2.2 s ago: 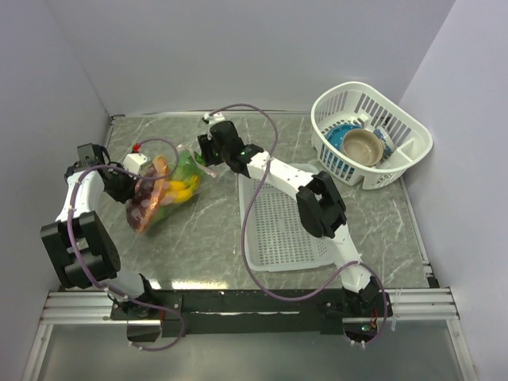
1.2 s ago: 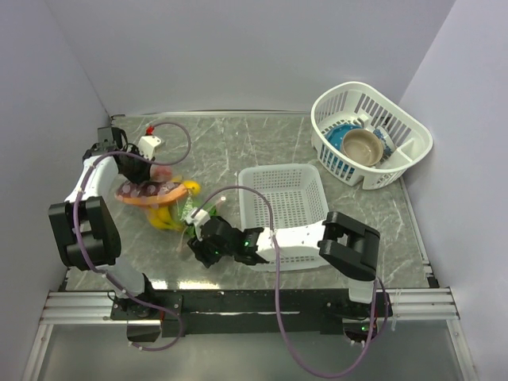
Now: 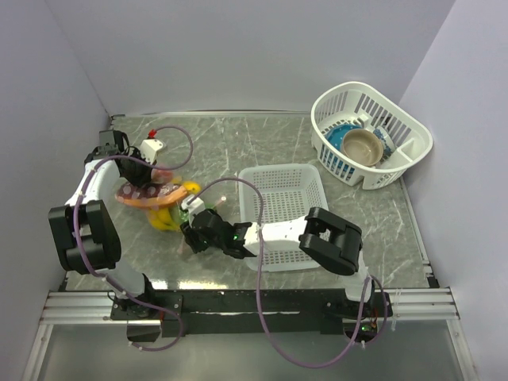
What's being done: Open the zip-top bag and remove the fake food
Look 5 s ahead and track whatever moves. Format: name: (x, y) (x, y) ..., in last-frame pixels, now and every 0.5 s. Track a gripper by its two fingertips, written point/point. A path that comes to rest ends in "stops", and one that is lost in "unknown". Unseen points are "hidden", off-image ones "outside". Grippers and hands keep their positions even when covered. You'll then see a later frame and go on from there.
green romaine lettuce: (187, 214) (189, 217) (197, 236) (236, 197) (280, 204) (286, 210) stops
yellow mango: (176, 214) (178, 214) (188, 214) (195, 219) (199, 221) (203, 221) (203, 221) (200, 218) (197, 216) stops
yellow banana bunch: (170, 209) (171, 211) (174, 218) (177, 218) (178, 220) (178, 218) (176, 218) (175, 216) stops
dark red meat slab with orange rind: (152, 194) (152, 196) (154, 201) (155, 202) (156, 205) (156, 208) (155, 207) stops
robot's right gripper: (187, 240)/(194, 233) (203, 238)/(203, 238) (208, 249)/(208, 249) (238, 209)/(238, 209) (283, 192)/(283, 192) (270, 196)/(297, 191) (227, 219)/(245, 210) (194, 241)/(194, 241) (201, 237)/(205, 234) (185, 234)/(204, 224) (180, 225)/(203, 215)

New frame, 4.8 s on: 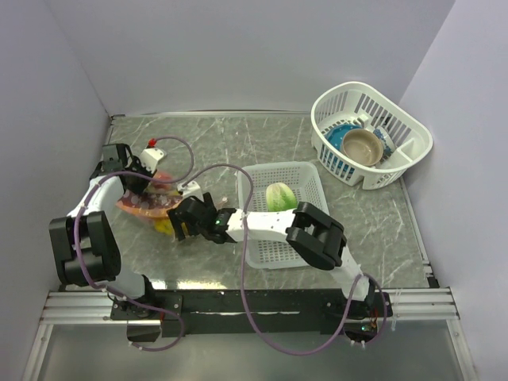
yellow mango: (194, 216) (195, 216) (206, 216) (240, 208) hidden (310, 221) hidden (293, 246) stops
robot's right gripper: (179, 228)/(203, 216) (189, 226)/(206, 218) (202, 230)/(215, 223) (243, 236)/(256, 229) (270, 210)/(296, 207) (244, 224)/(271, 211) (218, 243)/(234, 230) (190, 235)/(206, 223) (188, 239)/(203, 227) (174, 245)/(194, 228) (165, 245)/(185, 229)

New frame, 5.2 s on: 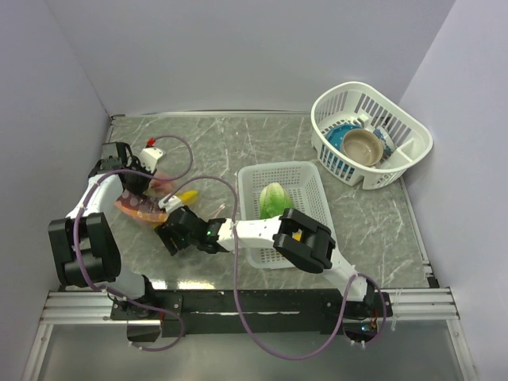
clear zip-top bag: (168, 209) (170, 209) (172, 204) (176, 197) (179, 201) (176, 194) (186, 178) (172, 191) (167, 190) stops
yellow banana bunch: (173, 213) (185, 215) (204, 212) (236, 207) (277, 203) (303, 213) (304, 213) stops
dark red meat slab with orange rind: (150, 207) (150, 207) (152, 203) (160, 203) (164, 207) (163, 201) (186, 193) (187, 196) (183, 196) stops
pink peach: (160, 183) (160, 183) (160, 186) (164, 183) (168, 177) (169, 168) (202, 183) (201, 182) (195, 183) (192, 185) (191, 188)
round green cabbage: hidden hidden hidden (161, 207) (159, 193) (156, 182) (183, 173) (176, 183) (171, 180) stops
robot's left gripper: (148, 187)/(148, 187) (148, 187)/(148, 187) (147, 187)/(147, 187) (147, 191)/(147, 191) (149, 186)/(149, 186) (150, 164)/(150, 164) (166, 142)/(166, 142) (161, 198)/(161, 198) (149, 190)/(149, 190) stops
robot's right gripper: (167, 243)/(183, 230) (181, 238)/(185, 235) (206, 238)/(210, 235) (242, 229)/(247, 225) (281, 211)/(288, 209) (264, 198)/(291, 192) (237, 209)/(262, 200) (218, 208)/(242, 197) (194, 185)/(217, 175) (193, 197)/(209, 188) (197, 202)/(197, 202)

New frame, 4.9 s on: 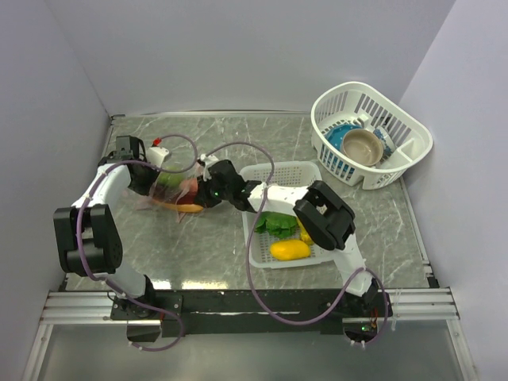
dark red meat slab with orange rind: (177, 198) (212, 209) (245, 208) (278, 207) (296, 218) stops
pink peach: (190, 187) (202, 193) (213, 212) (224, 231) (228, 245) hidden hidden hidden hidden hidden (260, 184)
round green cabbage: (170, 179) (178, 183) (178, 184) (178, 184) (179, 184) (179, 184) (179, 184) (179, 184) (179, 183) (179, 184) (179, 191)
robot's right gripper: (197, 201)/(197, 201) (228, 216)/(230, 215) (269, 202)/(272, 201) (287, 224)/(309, 225) (268, 192)/(297, 189) (213, 258)/(234, 239) (214, 239)/(235, 223) (221, 241)/(239, 228) (219, 224)/(235, 214) (262, 185)/(282, 181) (251, 175)/(278, 169)

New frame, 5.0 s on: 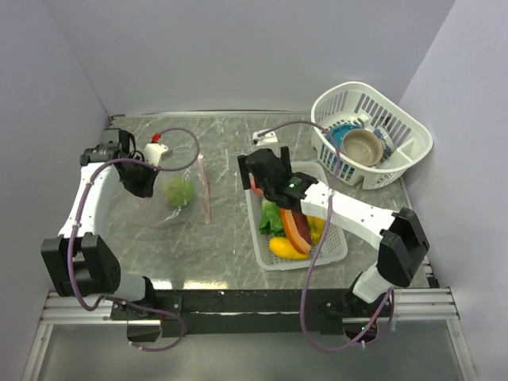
clear zip-top bag: (172, 193) (167, 198) (164, 197) (162, 197) (163, 197) (166, 196) (173, 194) (174, 191) (174, 191) (159, 178) (162, 176)
round green cabbage: (179, 192) (178, 198) (175, 192) (175, 188) (176, 189) (178, 187) hidden (189, 179) (189, 179) (182, 181) (171, 174)
robot's left gripper: (153, 195)/(153, 195) (146, 201)/(146, 201) (144, 195)/(144, 195) (152, 193)/(152, 193) (155, 197)/(155, 197) (157, 193)/(157, 193) (167, 190)/(167, 190) (168, 194)/(168, 194) (167, 195)/(167, 195) (145, 152)/(147, 153) (176, 153)/(176, 153)
robot's right gripper: (249, 174)/(276, 168) (214, 200)/(237, 189) (201, 197)/(222, 185) (191, 212)/(212, 197) (184, 203)/(203, 188) (186, 199)/(204, 184) (192, 199)/(213, 185) (200, 208)/(221, 196) (189, 213)/(208, 198) (190, 199)/(209, 186) (185, 208)/(204, 193)

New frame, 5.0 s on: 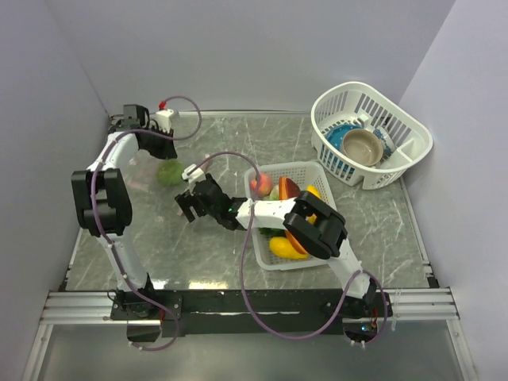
clear zip-top bag: (163, 176) (161, 179) (161, 179) (162, 176) (169, 199) (170, 201) (170, 201) (173, 198) (179, 201) stops
round green cabbage: (170, 173) (168, 176) (166, 178) (167, 179) (187, 196) stops
robot's left gripper: (176, 156)/(176, 156) (168, 133)/(168, 134) (160, 158)/(160, 158) (158, 167)/(158, 167) (176, 188)/(176, 188) (175, 189)/(175, 189) (176, 191)/(176, 191) (178, 186)/(178, 186) (183, 184)/(183, 184) (183, 186)/(183, 186) (183, 189)/(183, 189)
robot's right gripper: (185, 208)/(204, 193) (201, 214)/(220, 200) (204, 208)/(224, 195) (208, 205)/(229, 193) (203, 189)/(224, 177) (213, 205)/(233, 191) (200, 200)/(219, 186) (192, 216)/(210, 199) (191, 222)/(210, 204) (194, 216)/(213, 199) (207, 230)/(225, 211)

